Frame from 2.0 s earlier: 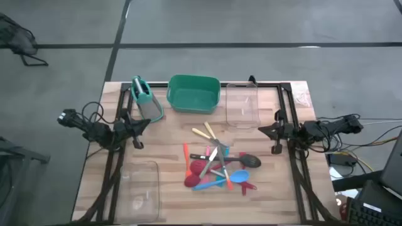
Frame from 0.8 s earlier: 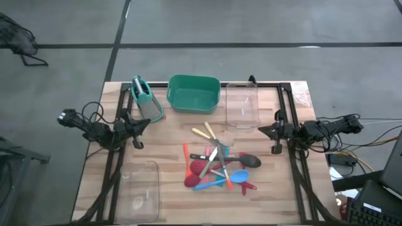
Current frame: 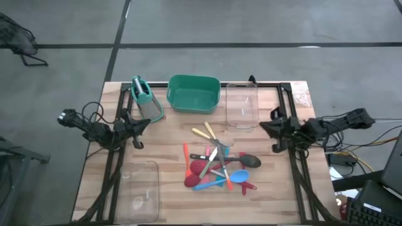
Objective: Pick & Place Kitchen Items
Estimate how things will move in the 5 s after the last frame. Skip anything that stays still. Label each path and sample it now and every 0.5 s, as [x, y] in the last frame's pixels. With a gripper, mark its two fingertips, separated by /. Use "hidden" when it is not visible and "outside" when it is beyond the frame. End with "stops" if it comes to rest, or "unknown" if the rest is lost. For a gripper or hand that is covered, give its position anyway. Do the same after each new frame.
green-handled knife: [209, 163] [209, 163] [209, 163] [209, 163] [209, 163] [209, 162] [209, 161] [210, 159] [210, 151] [212, 136] [221, 124]
robot's right gripper: [257, 124]/[257, 124] [223, 145]/[223, 145] [206, 165]/[205, 160] [207, 173]/[202, 164] [206, 174]/[202, 166] [206, 173]/[203, 167] [203, 172]/[202, 169] [200, 167]/[200, 166] [193, 160]/[193, 159] [195, 135]/[195, 133] [206, 114]/[206, 113]

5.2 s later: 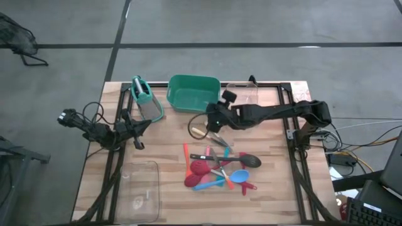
green-handled knife: [225, 119] [235, 112] [241, 110] stops
robot's right gripper: [213, 106]/[213, 105] [229, 94]/[229, 93] [236, 95]/[237, 94] [238, 99]/[240, 97] [237, 99]/[240, 97] [230, 99]/[233, 95] [217, 109]/[221, 103] [204, 129]/[205, 123] [206, 138]/[207, 131] [211, 155]/[212, 147] [222, 169]/[224, 162]

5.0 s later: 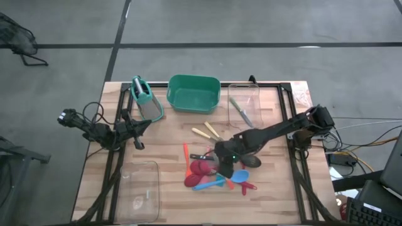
orange-handled knife: [222, 169] [222, 169] [222, 169] [221, 169] [219, 170] [218, 170] [216, 164] [227, 134] [239, 107] [243, 109] [244, 111]
robot's right gripper: [222, 169]/[224, 162] [222, 174]/[226, 168] [222, 177]/[225, 171] [222, 175]/[223, 172] [221, 175]/[222, 173] [222, 174]/[223, 173] [220, 168]/[220, 167] [230, 129]/[230, 128] [242, 108]/[243, 107] [247, 111]/[248, 110] [246, 111]/[247, 110]

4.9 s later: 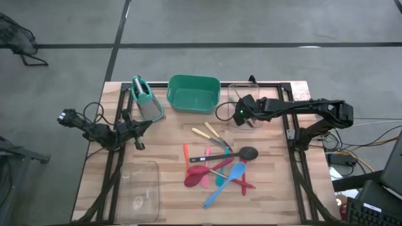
robot's right gripper: [246, 110]/[247, 110] [246, 112]/[247, 111] [244, 112]/[246, 111] [220, 110]/[223, 107] [199, 134]/[202, 126] [197, 141]/[200, 133] [200, 139]/[203, 132] [202, 139]/[205, 132] [202, 138]/[203, 137] [201, 138]/[202, 136] [198, 132]/[199, 130]

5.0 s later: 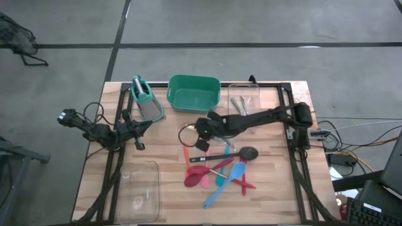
cream-handled knife: [205, 134] [226, 113] [234, 109] [238, 110] [242, 112] stops
robot's right gripper: [198, 132]/[199, 130] [221, 108]/[223, 107] [238, 101]/[240, 100] [240, 101]/[242, 99] [240, 102]/[242, 101] [235, 102]/[239, 100] [209, 114]/[214, 108] [202, 128]/[206, 121] [203, 131]/[207, 125] [202, 132]/[206, 127] [207, 126]/[211, 123]

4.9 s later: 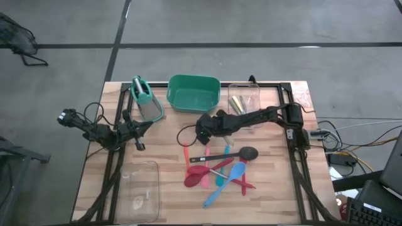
robot's right gripper: [206, 127]/[209, 123] [208, 129]/[213, 124] [213, 130]/[218, 124] [213, 128]/[217, 124] [215, 129]/[218, 125] [211, 128]/[214, 126] [213, 123]/[214, 123] [214, 126]/[214, 126] [212, 124]/[212, 124] [216, 123]/[216, 123] [214, 127]/[214, 127]

